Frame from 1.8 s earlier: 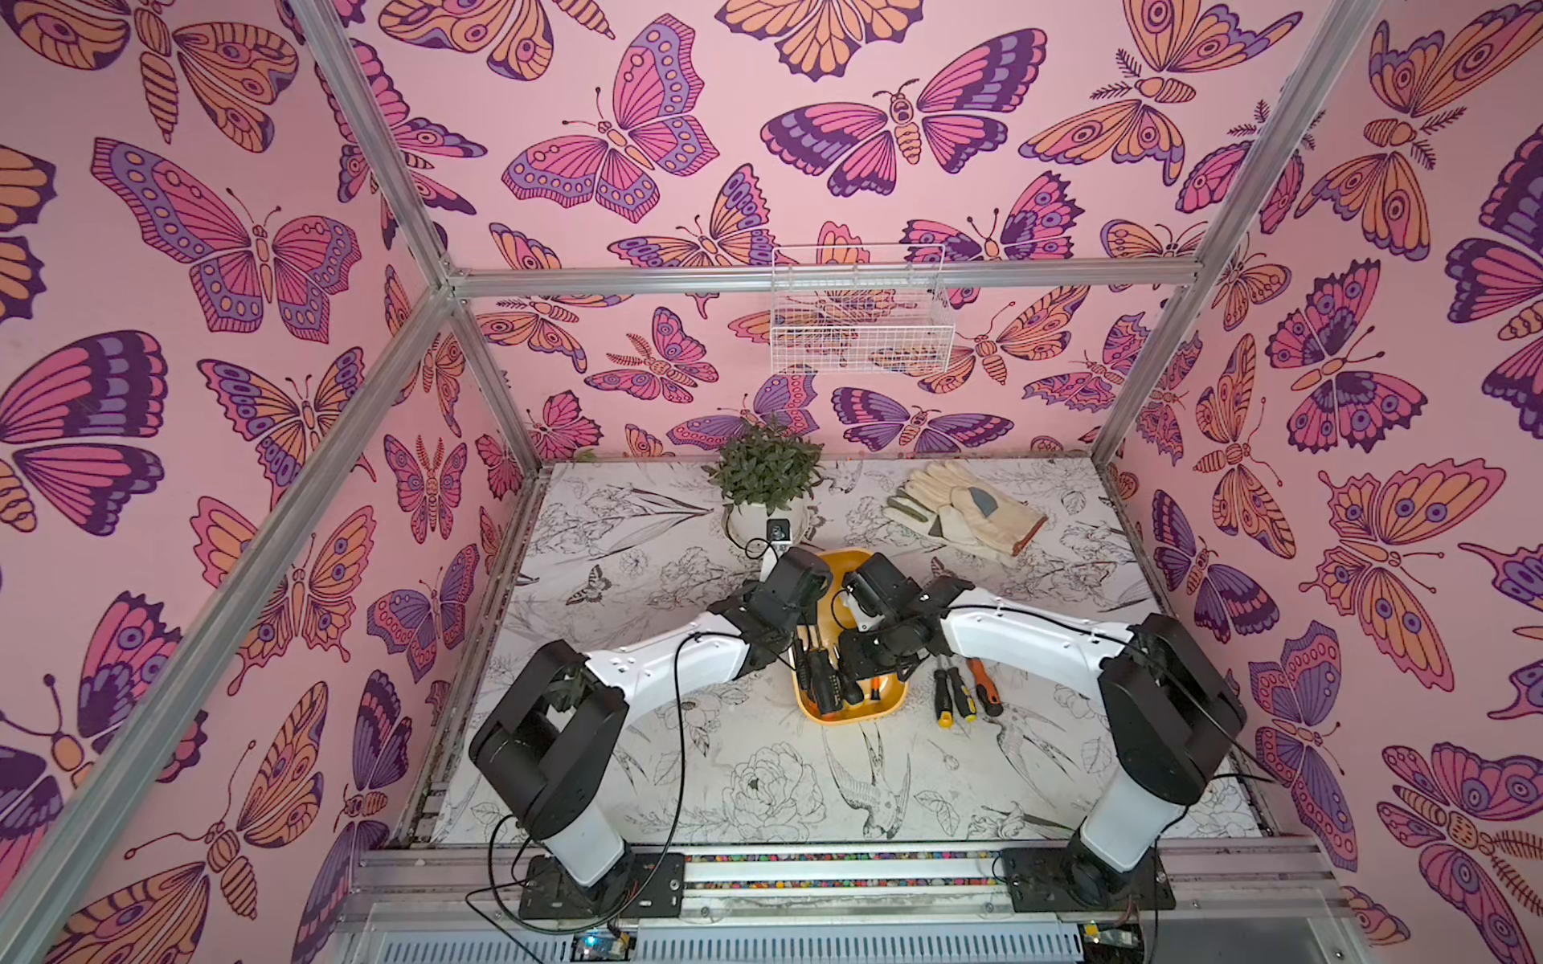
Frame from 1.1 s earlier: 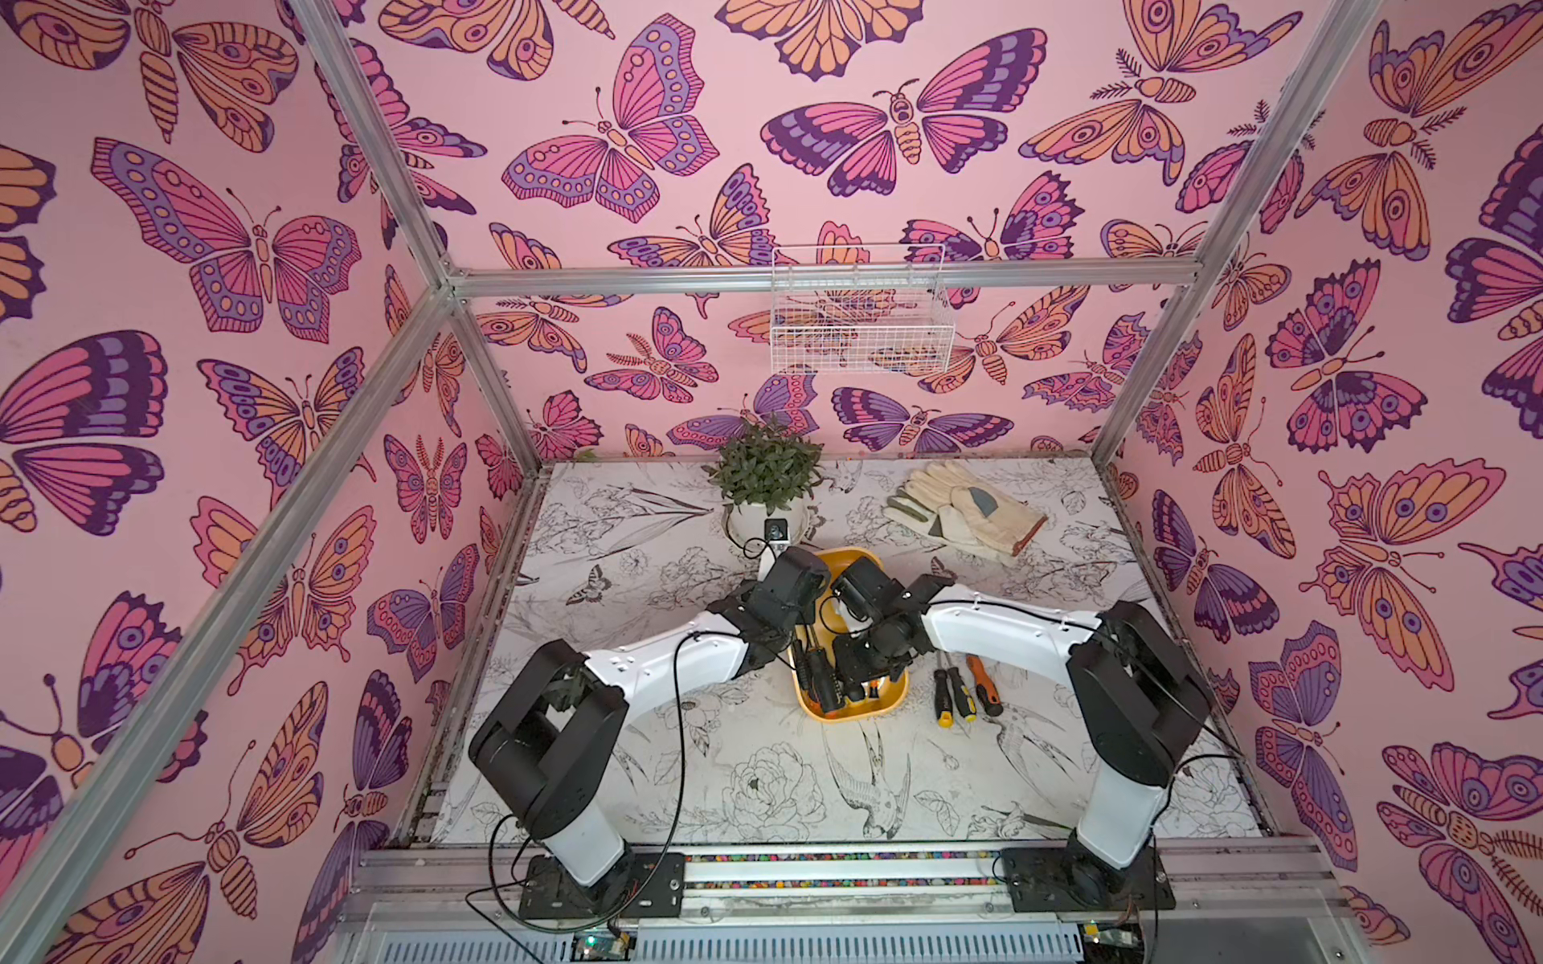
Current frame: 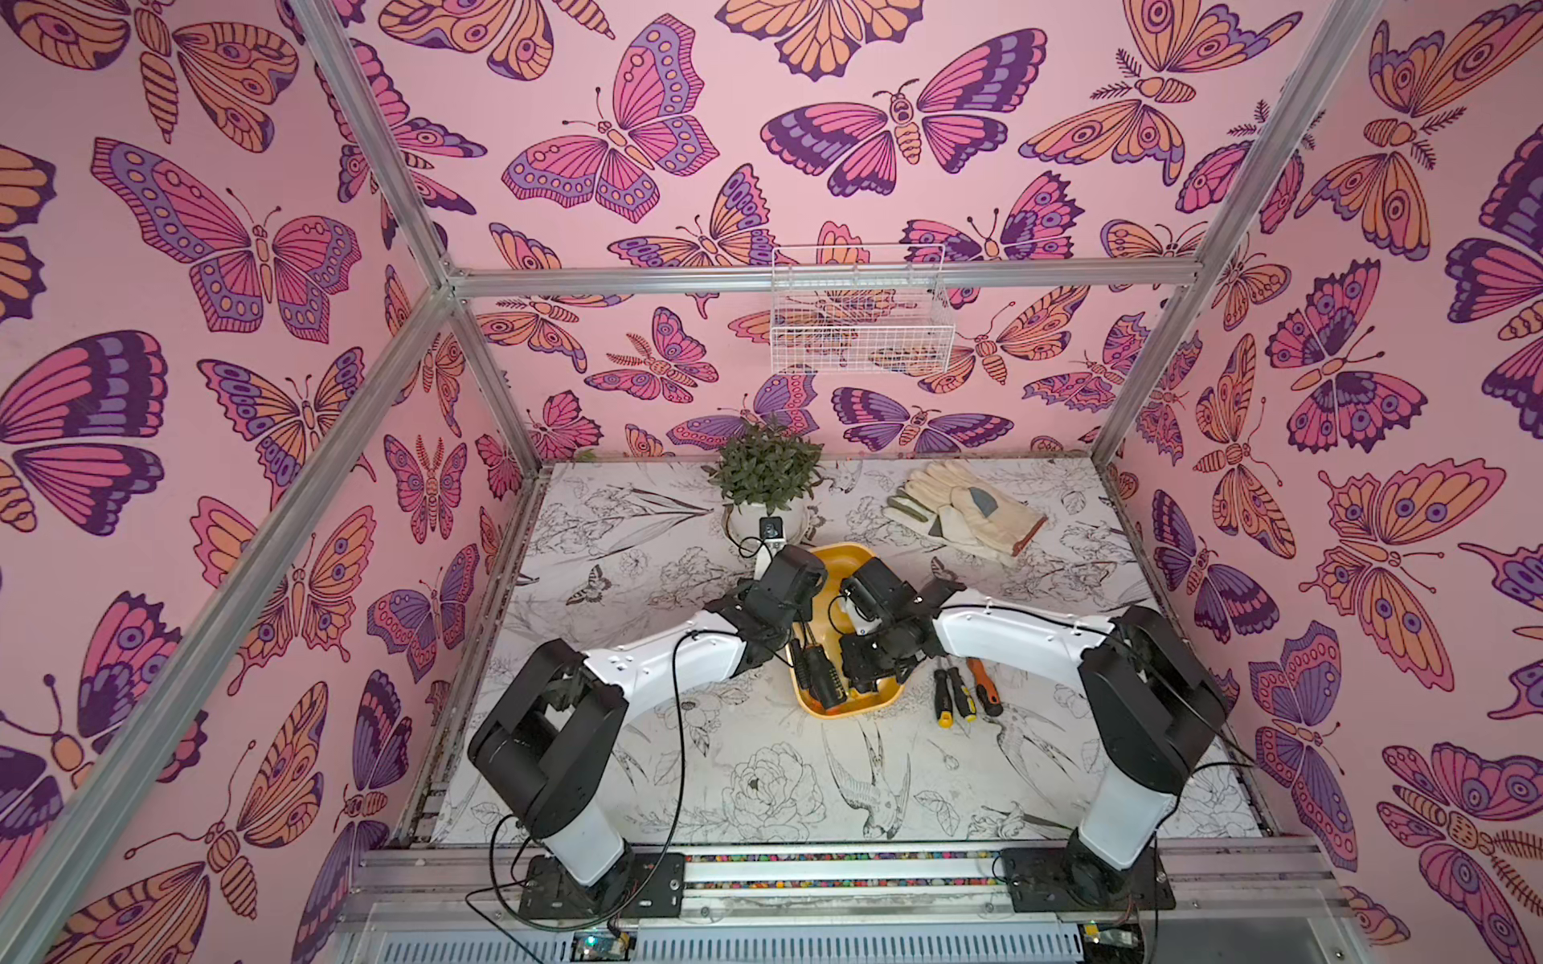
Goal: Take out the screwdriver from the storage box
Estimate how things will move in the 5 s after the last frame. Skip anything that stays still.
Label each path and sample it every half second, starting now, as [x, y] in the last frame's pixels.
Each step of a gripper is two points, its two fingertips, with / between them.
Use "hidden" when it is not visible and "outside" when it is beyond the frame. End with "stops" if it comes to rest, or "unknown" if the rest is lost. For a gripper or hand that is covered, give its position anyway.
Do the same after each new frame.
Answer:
stubby black and yellow screwdriver: [858, 675] [870, 668] [909, 656] [988, 648] [1002, 657] [1006, 665] stops
robot's right gripper: [844, 672]/[859, 668] [850, 658]/[864, 655] [889, 650]/[904, 645] [970, 643]/[987, 642] [988, 654]/[1004, 653] [998, 661]/[1015, 661] [1001, 668]/[1017, 668] stops

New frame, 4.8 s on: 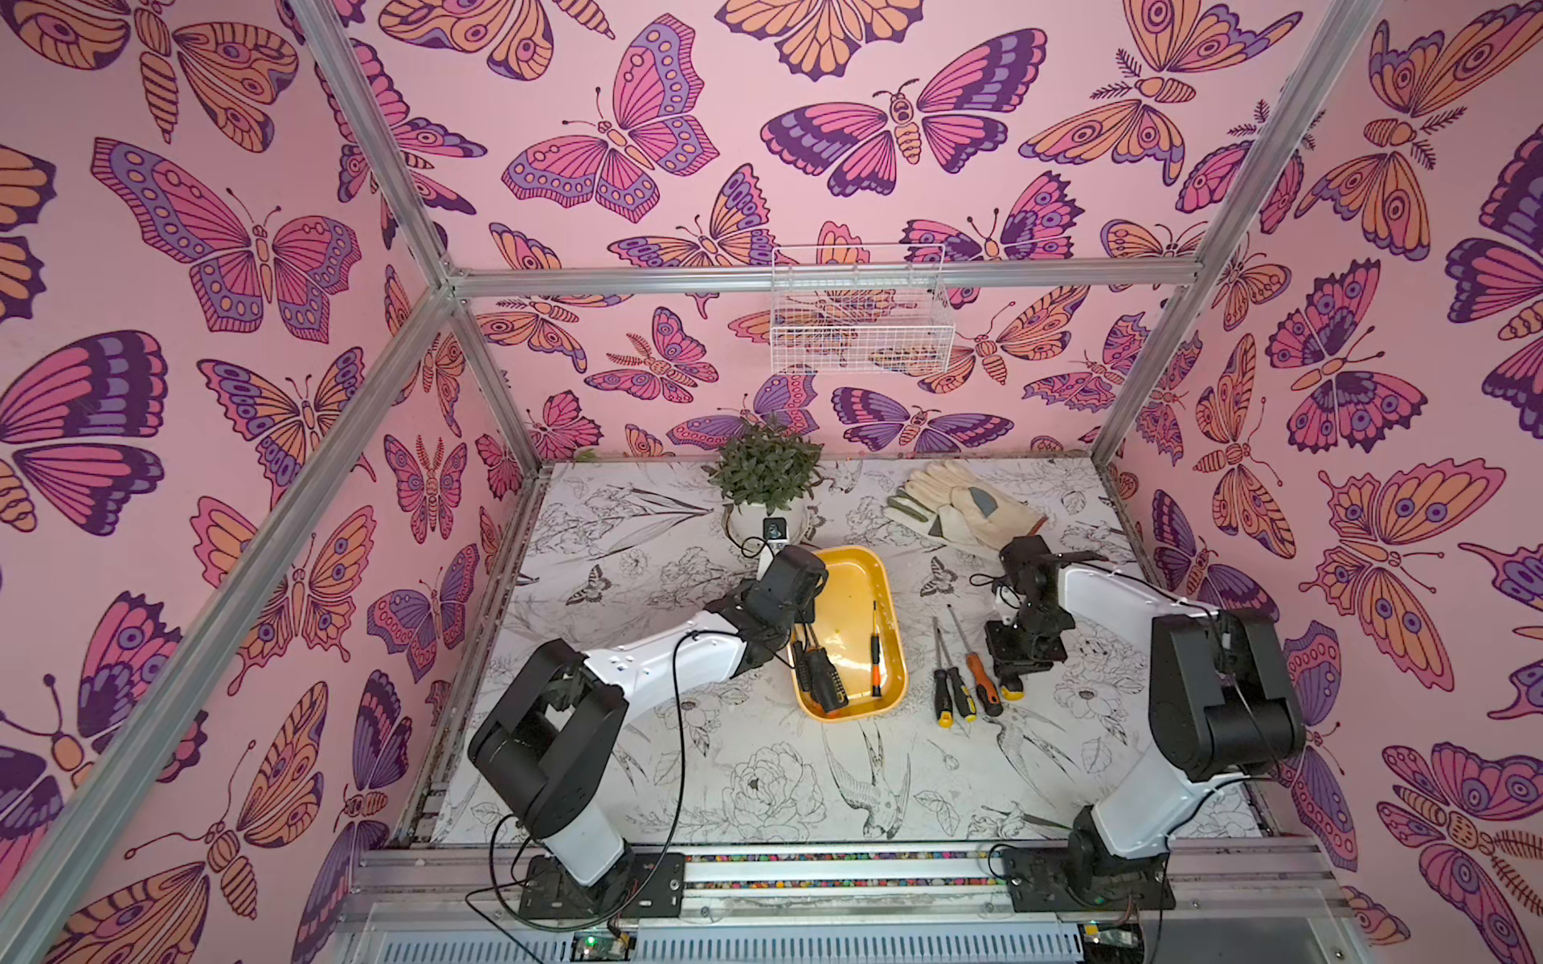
robot's right gripper: [995, 673]/[1012, 673] [992, 675]/[1012, 675] [990, 670]/[1016, 670] [985, 640]/[1022, 640] [914, 633]/[954, 624] [856, 637]/[896, 626] [836, 645]/[875, 632] [829, 658]/[866, 643] [828, 665]/[865, 651] [825, 667]/[861, 654] [814, 670]/[850, 660]

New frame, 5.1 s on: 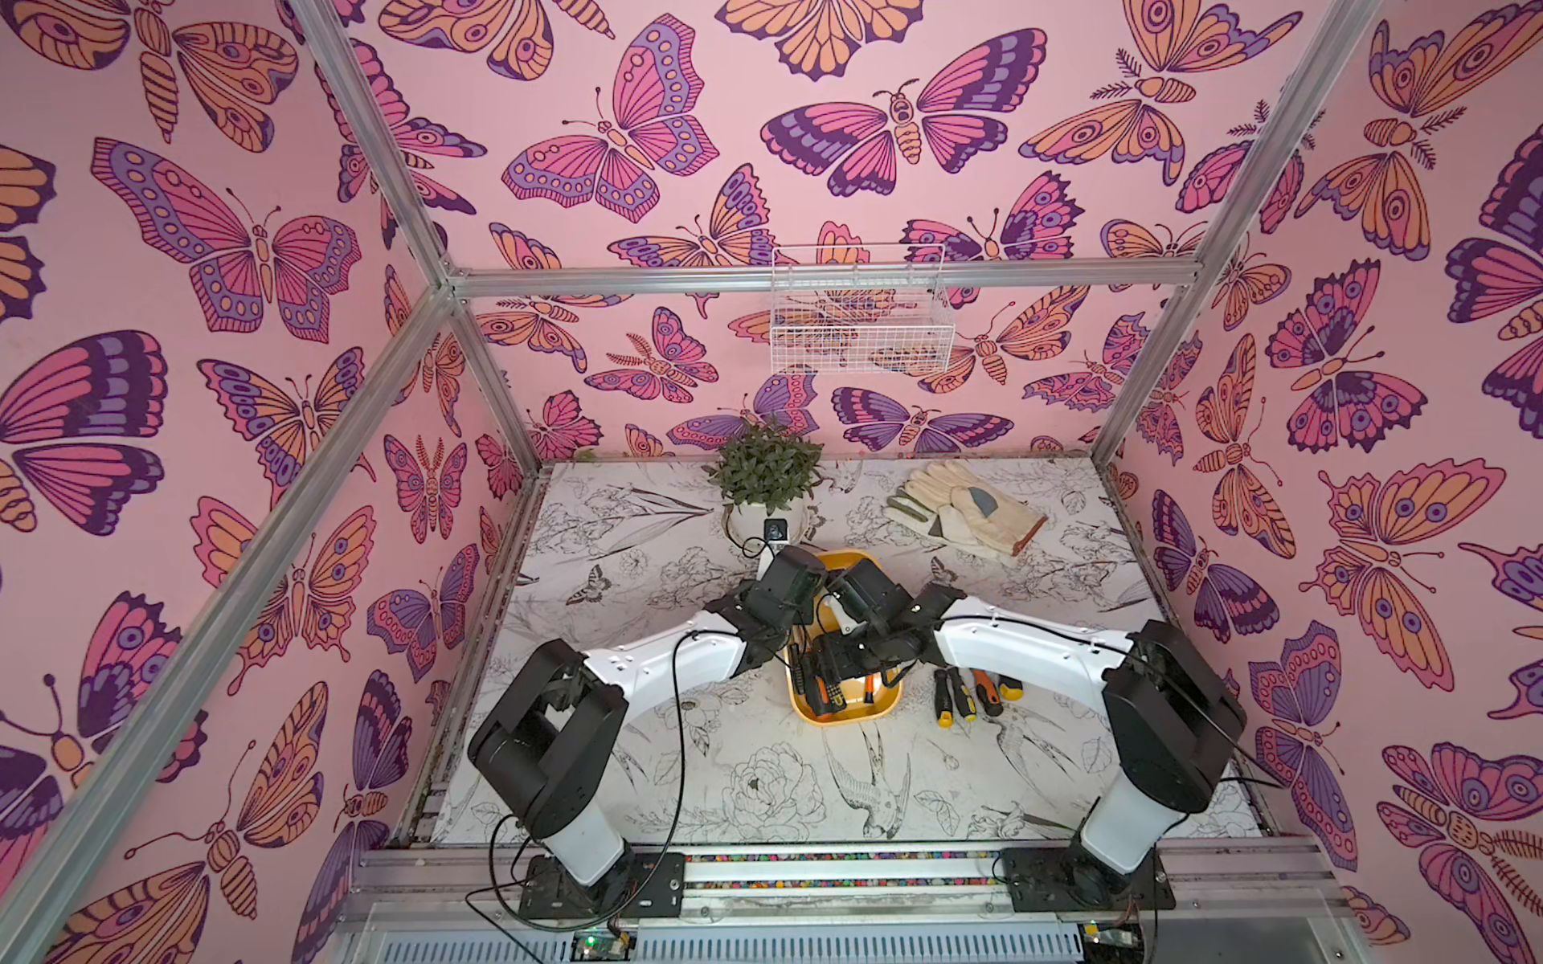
large black screwdriver with orange cap: [822, 665] [824, 665] [824, 665] [822, 665] [821, 665] [824, 664] [830, 658] [870, 638] [941, 634] [1005, 636] [1025, 642]
robot's right gripper: [812, 669]/[848, 660] [802, 662]/[836, 654] [804, 673]/[831, 667] [806, 668]/[819, 665] [804, 666]/[812, 664] [809, 668]/[819, 666] [820, 661]/[830, 658] [858, 645]/[869, 643] [935, 642]/[947, 642] [995, 644]/[1008, 645] [1018, 640]/[1031, 640]

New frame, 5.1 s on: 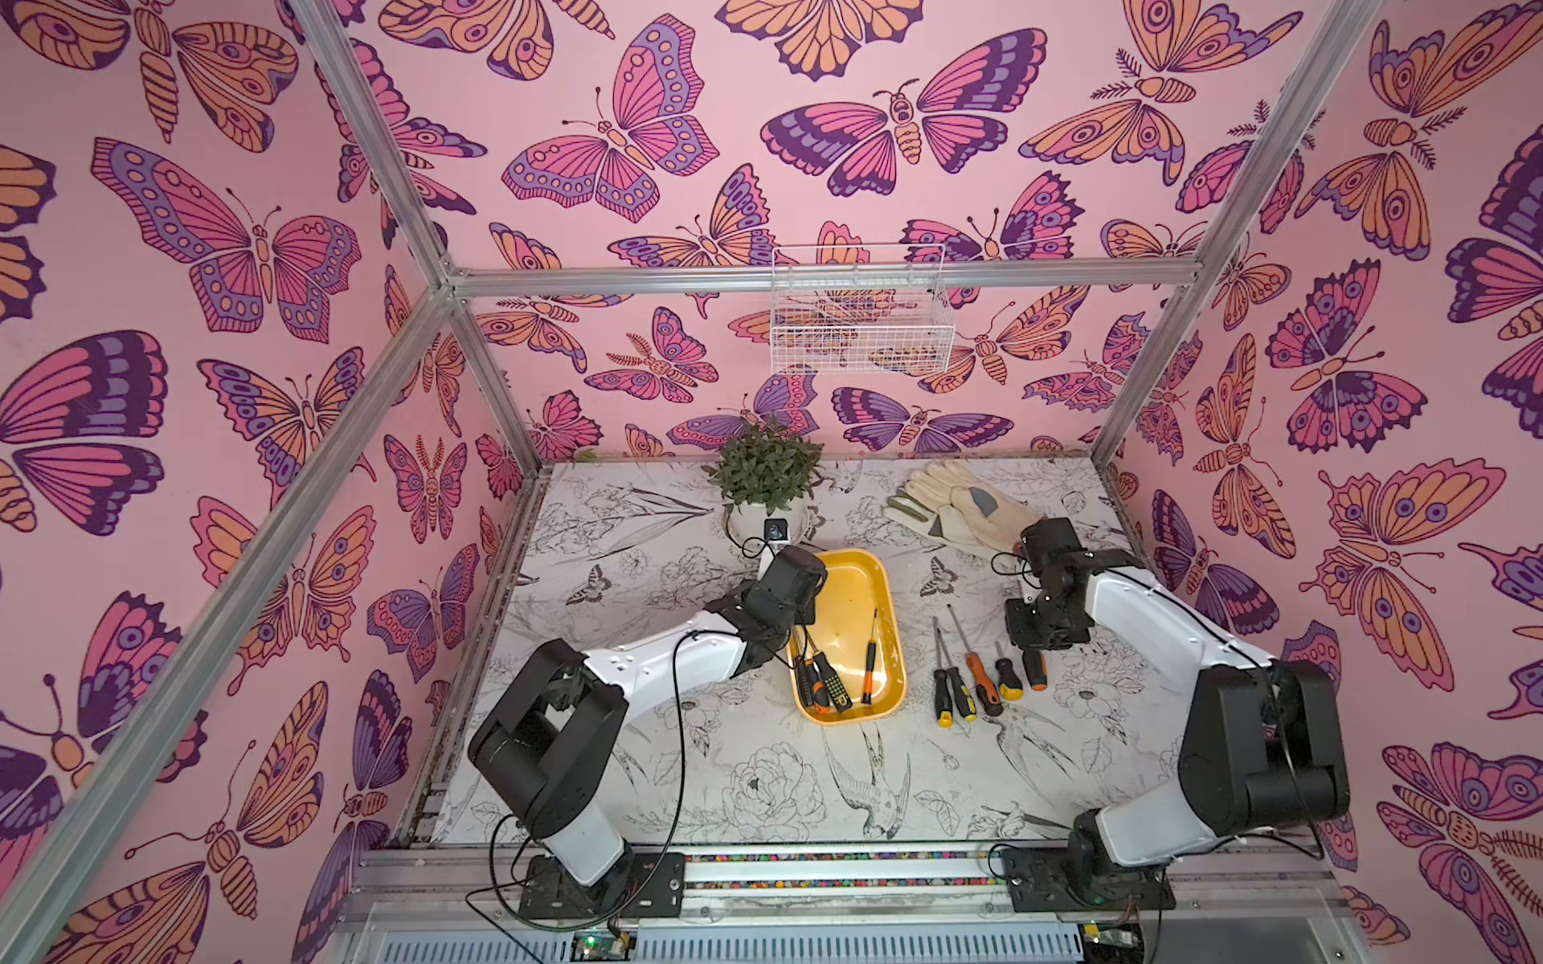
robot's right gripper: [1020, 642]/[1034, 642] [1025, 655]/[1038, 655] [1019, 662]/[1031, 662] [1018, 662]/[1031, 662] [1014, 660]/[1034, 661] [1015, 657]/[1037, 659] [1016, 648]/[1042, 649] [975, 622]/[1002, 623] [870, 636]/[895, 633] [854, 646]/[879, 643] [852, 644]/[875, 641]

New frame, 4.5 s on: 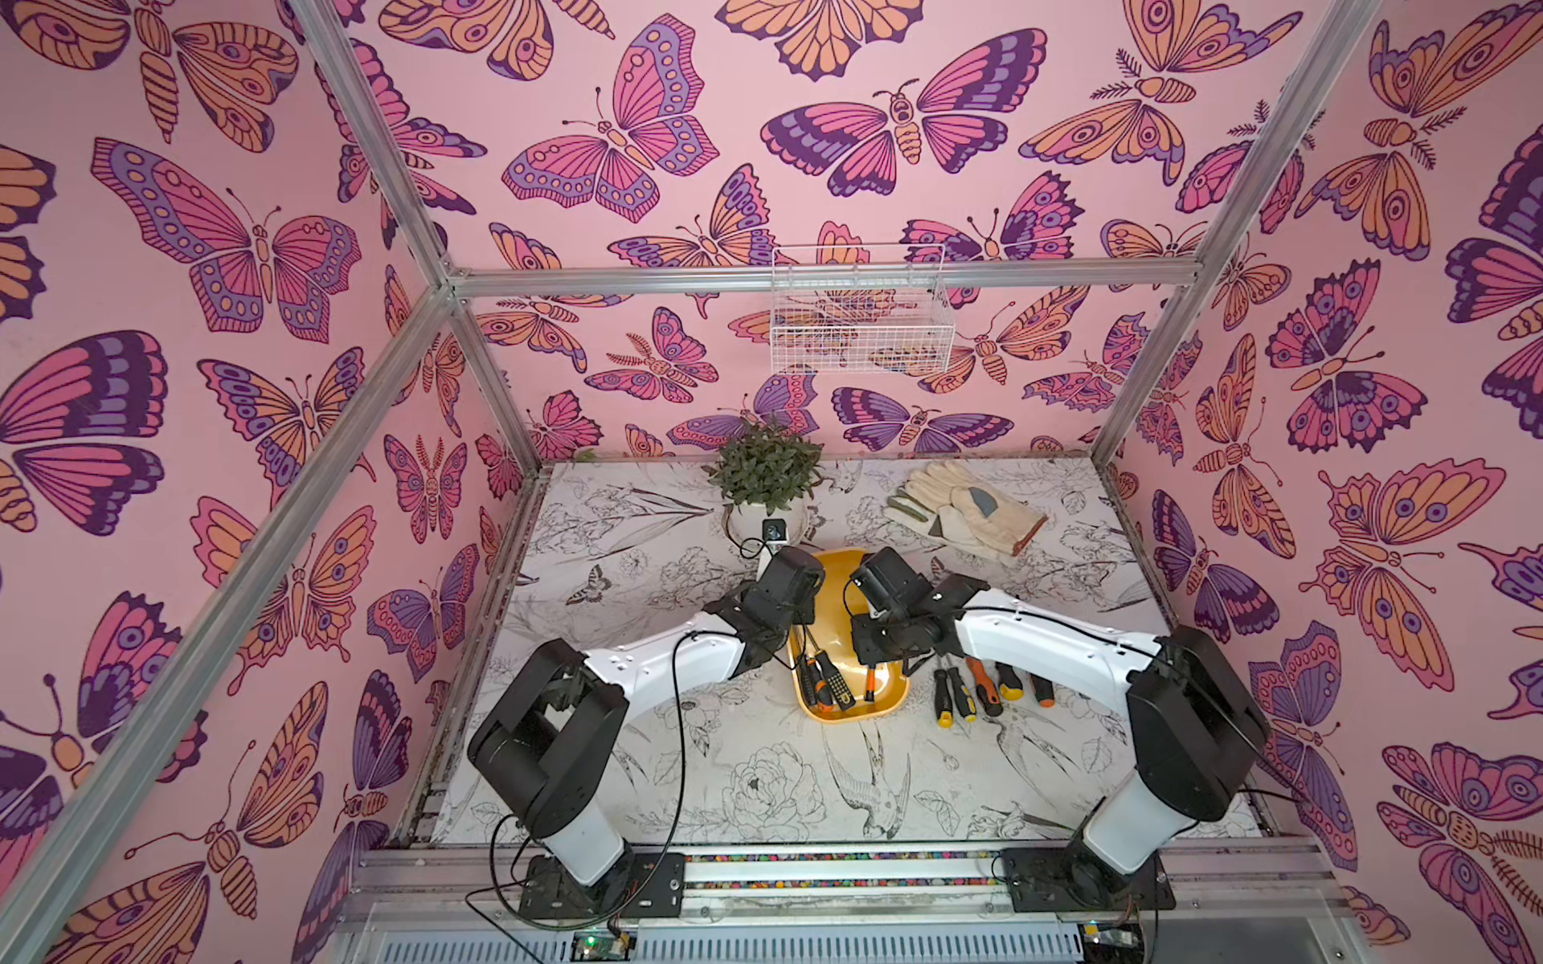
thin black and orange screwdriver: [873, 658] [875, 656] [873, 656] [870, 653] [869, 650] [870, 647] [874, 643] [887, 638] [923, 634] [991, 628] [1042, 628]
robot's right gripper: [854, 646]/[878, 643] [853, 644]/[875, 640] [859, 644]/[879, 641] [864, 659]/[882, 656] [864, 657]/[880, 655] [868, 652]/[877, 651] [868, 650]/[875, 649] [873, 642]/[880, 640] [903, 643]/[910, 641] [986, 627]/[994, 627] [1035, 640]/[1043, 641]

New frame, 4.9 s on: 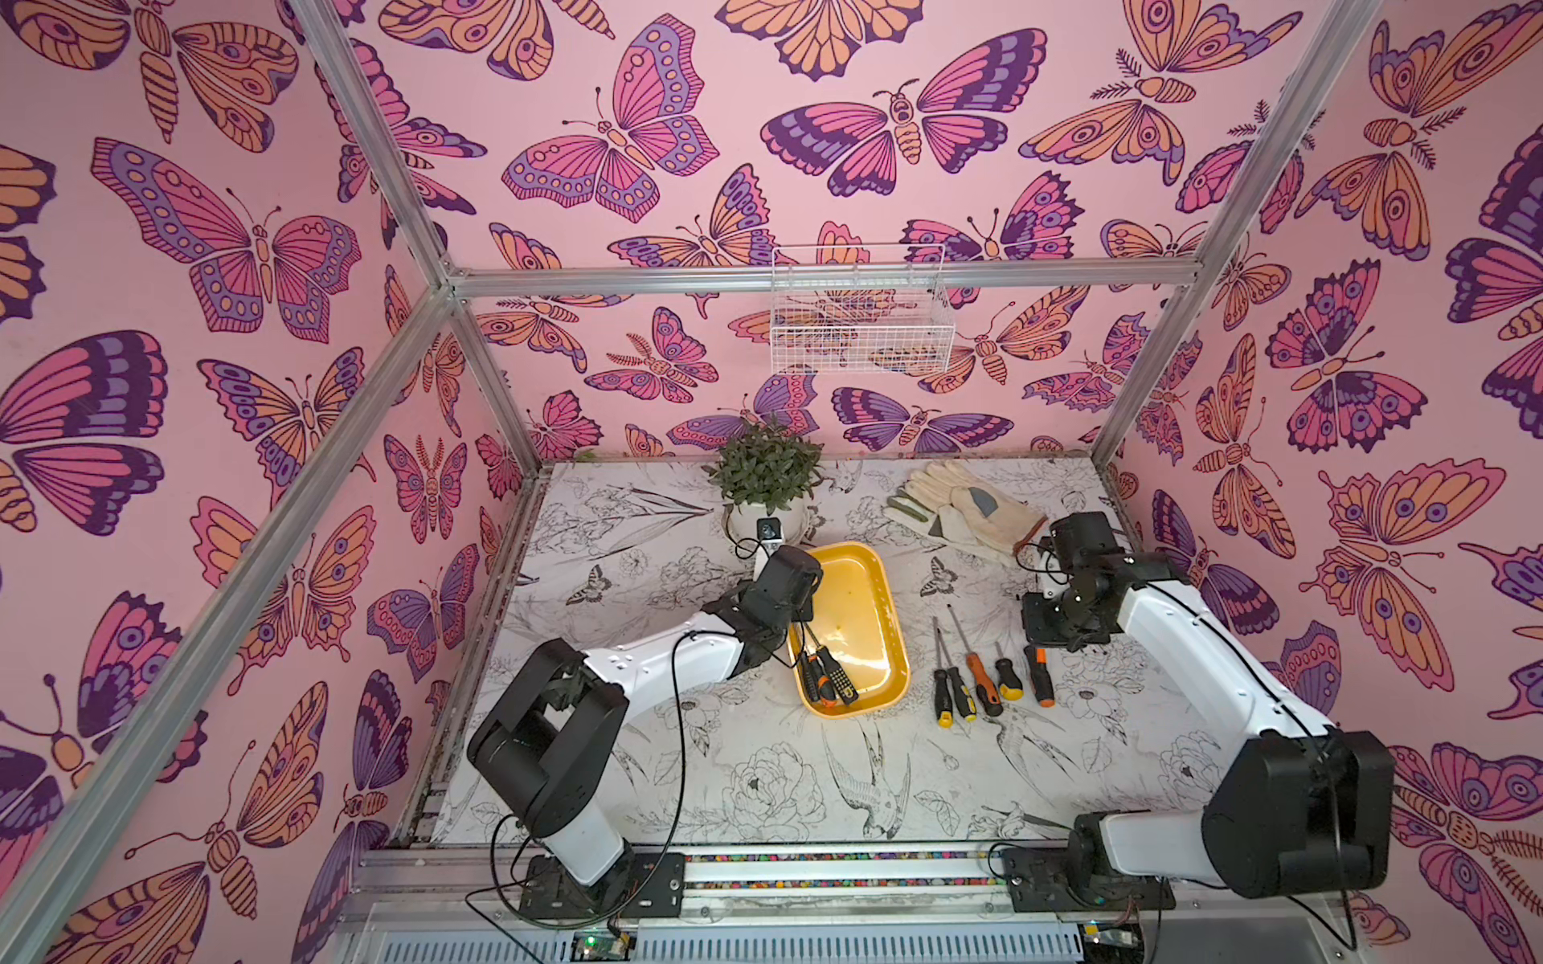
thin black and orange screwdriver: [1039, 624] [1049, 640] [1056, 649] stops
robot's right gripper: [1031, 635]/[1039, 635] [1035, 650]/[1043, 651] [1055, 662]/[1064, 663] [1061, 664]/[1069, 665] [1052, 664]/[1060, 665] [1048, 665]/[1056, 666] [1044, 662]/[1060, 665] [1047, 631]/[1071, 635] [922, 626]/[948, 623] [841, 666]/[865, 658] [825, 676]/[850, 668]

